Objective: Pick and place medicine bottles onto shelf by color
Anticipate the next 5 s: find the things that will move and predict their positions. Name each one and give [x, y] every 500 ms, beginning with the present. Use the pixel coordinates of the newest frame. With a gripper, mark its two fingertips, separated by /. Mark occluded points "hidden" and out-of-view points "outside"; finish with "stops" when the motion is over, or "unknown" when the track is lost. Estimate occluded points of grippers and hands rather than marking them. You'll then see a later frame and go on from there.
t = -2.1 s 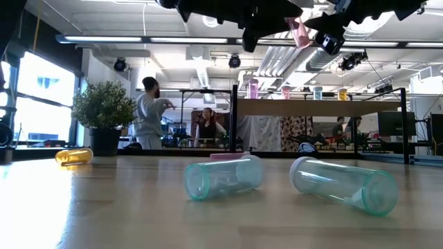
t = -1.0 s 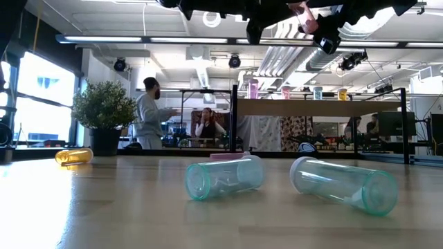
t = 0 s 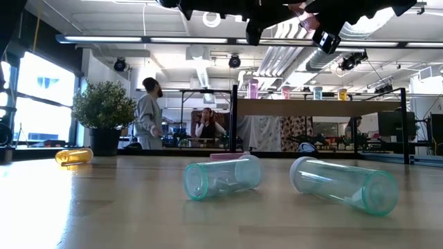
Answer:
pink medicine bottle: [303, 15] [305, 20] [306, 26] [312, 32] [321, 40] [308, 59] [295, 78] [290, 86] [289, 89] stops
robot's left gripper: [303, 12]/[306, 1] [302, 15]/outside [291, 11]/outside [261, 7]/outside outside [222, 10]/[226, 1] stops
robot's right gripper: [307, 13]/[303, 23] [308, 15]/[304, 24] [311, 27]/[308, 35] [308, 20]/[310, 25] [314, 44]/[318, 48] [298, 66]/[302, 69] [291, 82]/[296, 85] [284, 92]/[288, 94] [284, 94]/[289, 96] [283, 95]/[291, 97] [283, 86]/[293, 90]

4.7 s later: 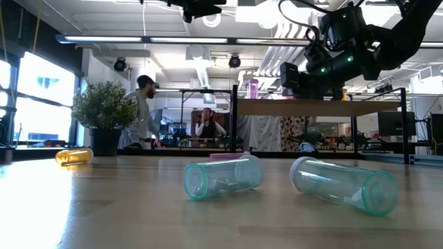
teal medicine bottle: [343, 185] [343, 185] [343, 185] [343, 185] [343, 185] [343, 185] [343, 185] [343, 185] [343, 185] [343, 185] [324, 150]
robot's left gripper: [221, 11]/[226, 4] [221, 11]/[226, 3] [221, 12]/[225, 4] [216, 33]/[219, 22] [207, 43]/[211, 26] [185, 39]/[189, 15] [142, 32]/[137, 2] [139, 32]/[130, 3] [129, 47]/[120, 25] [125, 50]/[114, 30] [122, 51]/[111, 32]
robot's right gripper: [283, 94]/[292, 97] [284, 81]/[294, 85] [287, 57]/[295, 63] [283, 17]/[288, 29] outside outside/[321, 4] outside [325, 53]/[344, 83] [317, 106]/[350, 135] [338, 173]/[376, 192] [356, 185]/[377, 194]

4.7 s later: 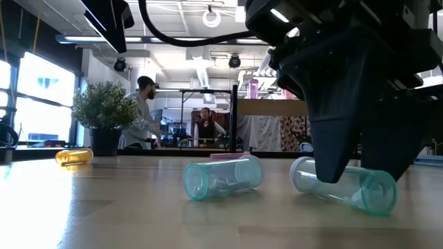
teal medicine bottle: [343, 185] [310, 127] [278, 68] hidden hidden [330, 27] [335, 45] [341, 64] [350, 61] [355, 60] [344, 62]
robot's left gripper: [122, 52]/[111, 32] [122, 51]/[110, 33] [133, 35]/[123, 14] [158, 22]/[154, 8] [178, 10]/[180, 0] [182, 13]/[187, 8] [180, 18]/[185, 14] [178, 22]/[184, 19] [180, 18]/[186, 15] stops
robot's right gripper: [342, 178]/[381, 195] [357, 185]/[372, 192] [293, 86]/[306, 99] [276, 7]/[283, 15] outside/[315, 1] [326, 38]/[332, 40] [337, 69]/[344, 70] [335, 69]/[341, 70] [337, 56]/[343, 56] [354, 64]/[360, 65] [334, 66]/[339, 68]

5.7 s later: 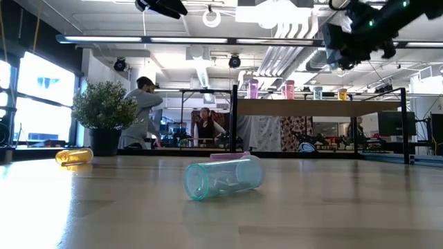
teal medicine bottle: [334, 59] [328, 71] [327, 85] [327, 89] stops
robot's left gripper: [180, 18]/[186, 15] [180, 18]/[186, 15] [180, 18]/[186, 15] [180, 18]/[186, 15] [180, 18]/[186, 15] [180, 18]/[186, 15] [180, 18]/[186, 15] [179, 19]/[186, 16] [179, 19]/[186, 16] [174, 27]/[180, 24] [150, 62]/[154, 55]
robot's right gripper: [328, 63]/[333, 64] [323, 73]/[327, 75] [322, 89]/[326, 90] [320, 96]/[325, 97] [319, 99]/[327, 101] [320, 99]/[329, 100] [320, 101]/[328, 103] [322, 101]/[331, 103] [326, 98]/[334, 102] [326, 79]/[334, 84] [319, 54]/[325, 64]

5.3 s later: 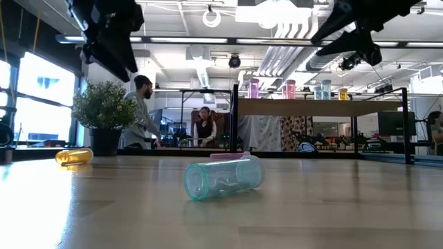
amber medicine bottle: [74, 156] [74, 156] [74, 156] [74, 156] [74, 156] [83, 157] [152, 124] [215, 57] [250, 14] hidden hidden
robot's left gripper: [128, 81]/[135, 73] [89, 103]/[104, 97] [70, 122]/[90, 121] [62, 145]/[83, 149] [57, 159]/[78, 165] [65, 162]/[75, 165] [130, 139]/[137, 138] [224, 67]/[229, 59] [256, 15]/[259, 4] outside outside
robot's right gripper: [312, 42]/[317, 53] [296, 3]/[296, 15] outside/[303, 8] outside/[306, 7] outside/[306, 11] [307, 1]/[308, 14] outside/[308, 10] outside outside outside outside

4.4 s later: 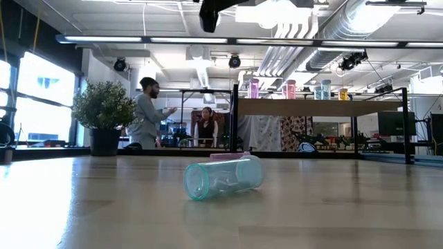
amber medicine bottle: hidden hidden hidden hidden hidden [314, 13] [341, 33] [348, 58] [355, 83] [358, 89] [357, 89]
robot's left gripper: outside outside outside outside [254, 4]/outside [239, 16]/outside [235, 25]/[240, 10] [231, 34]/[237, 21] stops
robot's right gripper: outside outside outside outside outside [310, 5]/[314, 9] [347, 33]/[354, 34] [352, 67]/[360, 67] [350, 85]/[357, 85] stops

